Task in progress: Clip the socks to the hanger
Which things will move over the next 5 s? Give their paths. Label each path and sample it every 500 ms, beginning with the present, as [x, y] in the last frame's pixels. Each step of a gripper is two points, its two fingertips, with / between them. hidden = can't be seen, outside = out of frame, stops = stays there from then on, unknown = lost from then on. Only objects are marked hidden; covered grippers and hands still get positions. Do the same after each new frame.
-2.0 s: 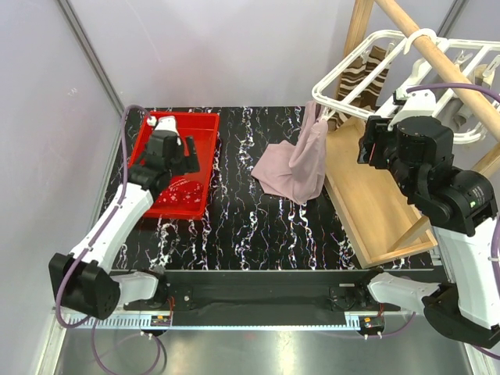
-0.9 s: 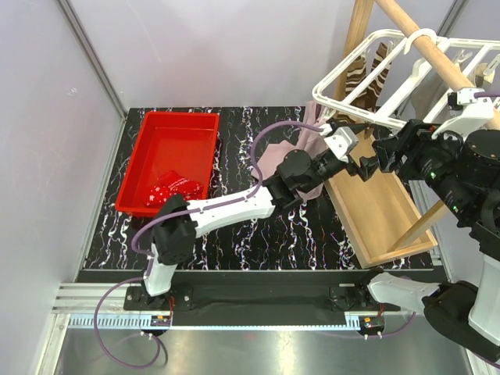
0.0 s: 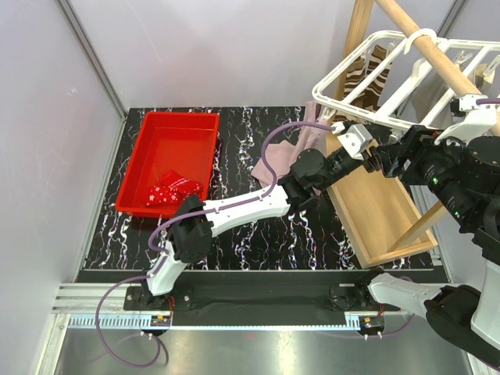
white plastic clip hanger: [422, 86] [422, 84] [410, 84] [412, 84] [412, 83] [412, 81] [412, 77] stops
robot's left gripper: [391, 126]/[403, 139] [394, 140]/[397, 144] [376, 130]/[378, 133] [377, 133]/[379, 136] [378, 134]/[380, 138] [376, 134]/[378, 137] [374, 132]/[376, 135] [362, 133]/[373, 150] [235, 133]/[252, 139] [155, 179]/[168, 168] [156, 181]/[163, 172]
robot's right gripper: [377, 144]/[403, 146] [375, 145]/[401, 147] [358, 137]/[380, 140] [366, 130]/[387, 136] [360, 125]/[380, 130] [356, 123]/[375, 129] [359, 121]/[373, 124] [371, 118]/[371, 118] [374, 120]/[374, 120] [371, 122]/[371, 122] [370, 122]/[370, 122]

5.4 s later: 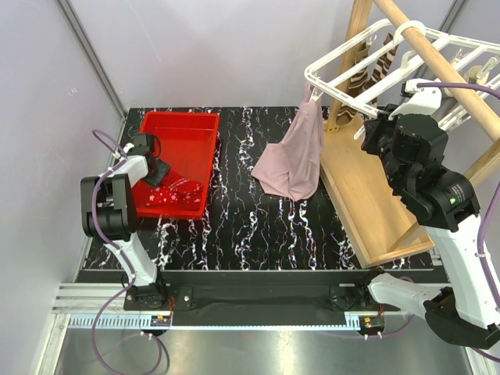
red patterned sock: [181, 190] [184, 184] [241, 139] [289, 193] [320, 180] [335, 167] [331, 160] [325, 156] [326, 155] [378, 169] [365, 161]
robot's left gripper: [159, 183]/[165, 174] [167, 159]/[167, 159] [237, 129]/[237, 129] [314, 149]/[314, 149] [341, 142]/[341, 142] [341, 141]/[341, 141] [339, 134]/[339, 134] [340, 128]/[340, 128] [344, 125]/[344, 125] [336, 136]/[343, 148] [365, 163]/[378, 192]
robot's right gripper: [370, 122]/[370, 122] [369, 124]/[369, 124] [364, 123]/[364, 123] [359, 122]/[359, 122] [359, 124]/[359, 124] [360, 125]/[360, 125] [359, 126]/[359, 126] [359, 127]/[359, 127] [345, 133]/[367, 133] [344, 138]/[371, 138] [349, 127]/[376, 127]

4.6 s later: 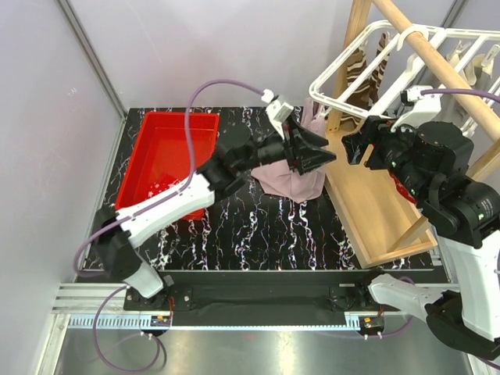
red patterned sock: [397, 175] [353, 156] [375, 162] [363, 159] [379, 149] [370, 177] [363, 157] [369, 165] [339, 157] [366, 156] [348, 162]
robot's left gripper: [329, 143]/[336, 156] [376, 162]/[393, 193] [404, 143]/[425, 168] [415, 141]/[426, 152] [406, 154]/[411, 159] [410, 129]/[430, 153] [418, 130]/[430, 144] [404, 144]/[408, 149] [398, 135]/[409, 150] [409, 140]/[412, 145] [387, 150]/[389, 155]
robot's right gripper: [344, 136]/[372, 136] [360, 124]/[386, 123] [375, 134]/[400, 130] [384, 146]/[409, 141] [379, 150]/[404, 150] [389, 148]/[414, 148] [390, 150]/[416, 150] [383, 151]/[409, 152] [378, 148]/[403, 149] [380, 150]/[405, 151] [382, 147]/[407, 148]

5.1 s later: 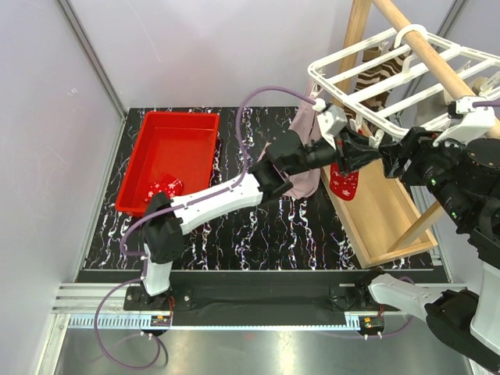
red patterned sock: [345, 163] [335, 151] [337, 151] [335, 145] stops
red patterned sock: [164, 190] [164, 190] [164, 190] [164, 190] [164, 190] [164, 190] [164, 190] [163, 189] [162, 188] [162, 187] [164, 178]
robot's left gripper: [383, 147]/[385, 152] [379, 147]/[380, 152] [378, 147]/[379, 151] [374, 145]/[375, 152] [310, 141]/[318, 152] [166, 168]/[181, 159] [162, 191]/[171, 183] [161, 190]/[168, 183] [156, 168]/[164, 159] [160, 182]/[166, 175] [161, 174]/[161, 174]
robot's right gripper: [380, 145]/[405, 146] [356, 134]/[380, 135] [358, 132]/[376, 132] [364, 130]/[365, 130] [367, 128]/[367, 128] [367, 130]/[368, 130] [366, 131]/[367, 131] stops

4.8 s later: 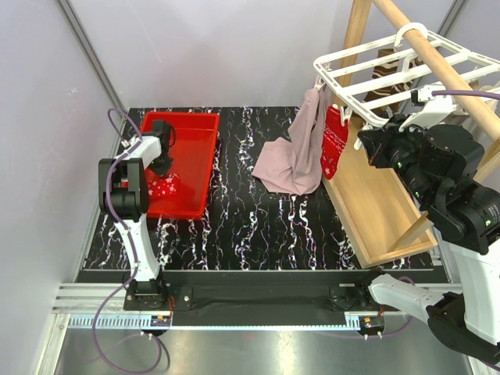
red patterned sock: [334, 140] [339, 147] [337, 144] [332, 140] [331, 141] [329, 141] [332, 143] [326, 137] [332, 143] [334, 146] [352, 158]
red patterned sock: [162, 186] [175, 169] [237, 173] [290, 183] [319, 182] [325, 171] [326, 168] [329, 169] [330, 173] [347, 159] [376, 165]
robot's left gripper: [161, 177]/[162, 176] [169, 146]/[169, 146] [226, 125]/[226, 125] [307, 170]/[307, 170] [329, 162]/[329, 162] [335, 154]/[335, 154] [337, 149]/[337, 149] [340, 145]/[340, 145] [334, 137]/[347, 153] [302, 142]/[321, 160] [238, 161]/[256, 170]
robot's right gripper: [363, 132]/[364, 132] [363, 132]/[363, 132] [359, 131]/[360, 131] [354, 126]/[355, 126] [353, 126]/[354, 127] [352, 127]/[353, 127] [351, 127]/[351, 127] [349, 127]/[350, 127] [334, 136]/[350, 138] [327, 165]/[357, 159] [301, 217]/[318, 203]

